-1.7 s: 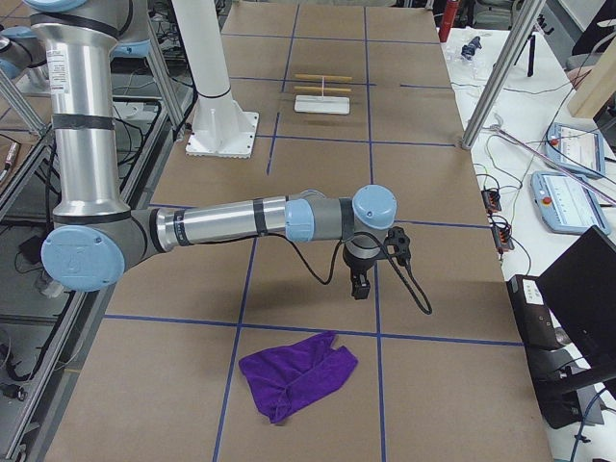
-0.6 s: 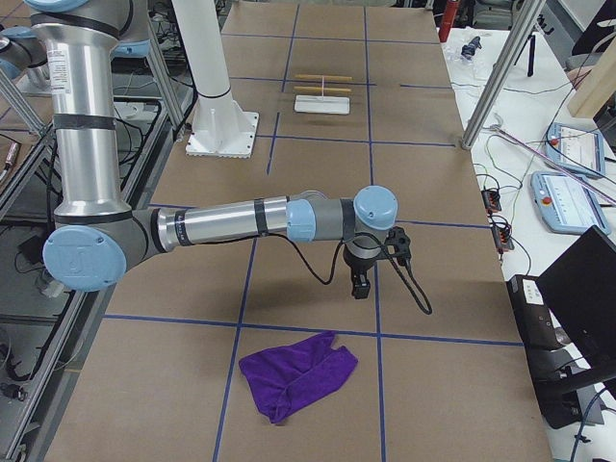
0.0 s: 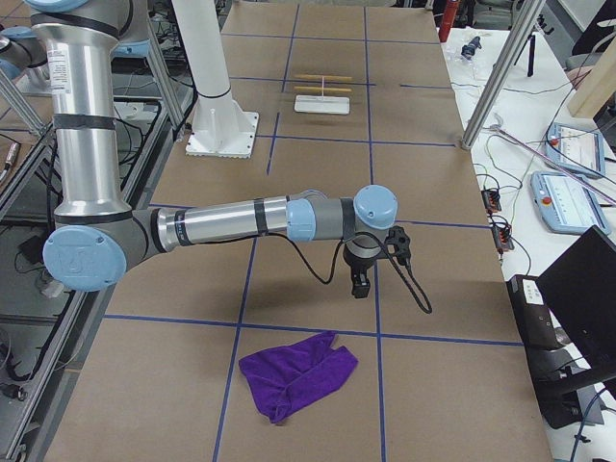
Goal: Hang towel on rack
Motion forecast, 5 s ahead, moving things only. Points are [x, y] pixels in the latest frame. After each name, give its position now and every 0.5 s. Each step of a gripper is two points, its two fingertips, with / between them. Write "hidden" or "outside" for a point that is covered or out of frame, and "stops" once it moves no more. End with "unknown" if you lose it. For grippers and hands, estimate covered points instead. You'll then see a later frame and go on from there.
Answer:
robot's right gripper: [349, 261]/[356, 292] [349, 258]/[355, 290] [348, 255]/[354, 286] [347, 248]/[355, 278] [340, 251]/[347, 282] [328, 279]/[334, 311] [328, 313]/[331, 346] [328, 328]/[331, 361] [322, 325]/[325, 357] [316, 334]/[318, 357] [316, 341]/[316, 341]

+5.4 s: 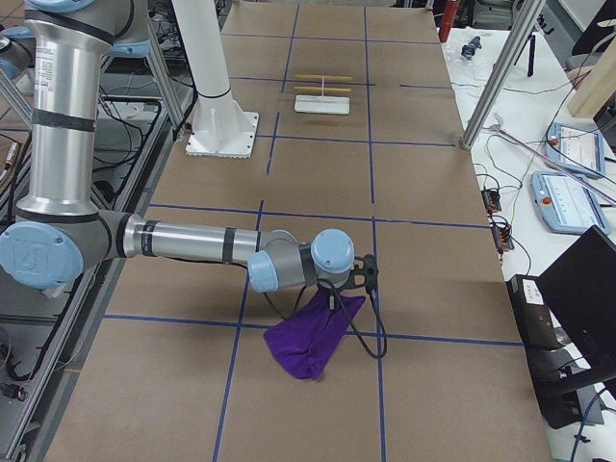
purple towel: [312, 335] [328, 253] [345, 171] [342, 136] [331, 121] [325, 111] [326, 108] [326, 106] [326, 106] [325, 110] [324, 113]
robot's left gripper: outside outside/[378, 2] [379, 12]/[375, 18] [359, 46]/[360, 48] [338, 63]/[345, 64] [329, 69]/[342, 68] [329, 70]/[342, 68] [330, 72]/[341, 70] [335, 72]/[335, 72] stops
robot's right gripper: [331, 289]/[331, 289] [339, 193]/[339, 194] [347, 117]/[347, 117] [333, 89]/[332, 89] [326, 78]/[326, 78] [324, 75]/[324, 75] [324, 70]/[324, 70] [324, 68]/[324, 68] [324, 67]/[324, 68] [325, 68]/[325, 69] [324, 61]/[324, 82]

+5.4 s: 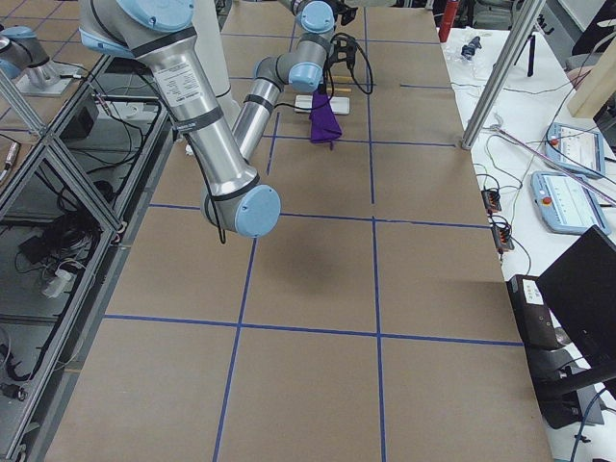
purple towel: [323, 116] [324, 104] [325, 92] [326, 84] [324, 89] [321, 96] stops
robot's left gripper: [322, 56]/[322, 56] [326, 33]/[326, 33] [328, 33]/[328, 33] [330, 37]/[330, 37] [330, 39]/[333, 38] [345, 38]/[351, 35] [360, 18]/[359, 22] outside/[359, 7] outside/[351, 0] outside/[342, 1] outside/[342, 0]
robot's right gripper: [323, 67]/[323, 92] [328, 83]/[327, 108] [335, 100]/[333, 124] [338, 115]/[337, 139] [345, 130]/[343, 154] [353, 152]/[354, 175] [360, 196]/[363, 221] [366, 257]/[372, 288] [362, 277]/[369, 310] [358, 276]/[365, 310] [352, 274]/[359, 307]

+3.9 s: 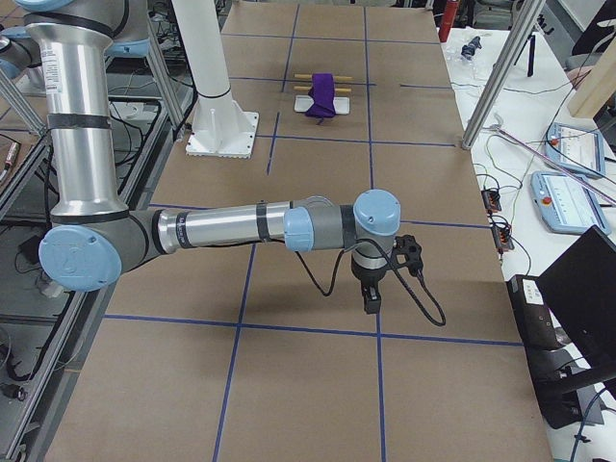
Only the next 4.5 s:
robot's left gripper: outside/[353, 2] outside/[344, 1] outside/[342, 0] outside/[341, 1] outside/[334, 1] outside outside outside stops
robot's right gripper: [362, 275]/[369, 308] [360, 277]/[367, 311] [353, 275]/[360, 308] [349, 276]/[356, 309] [346, 270]/[354, 302] [344, 264]/[352, 296] [338, 259]/[347, 289] [329, 263]/[337, 294] stops

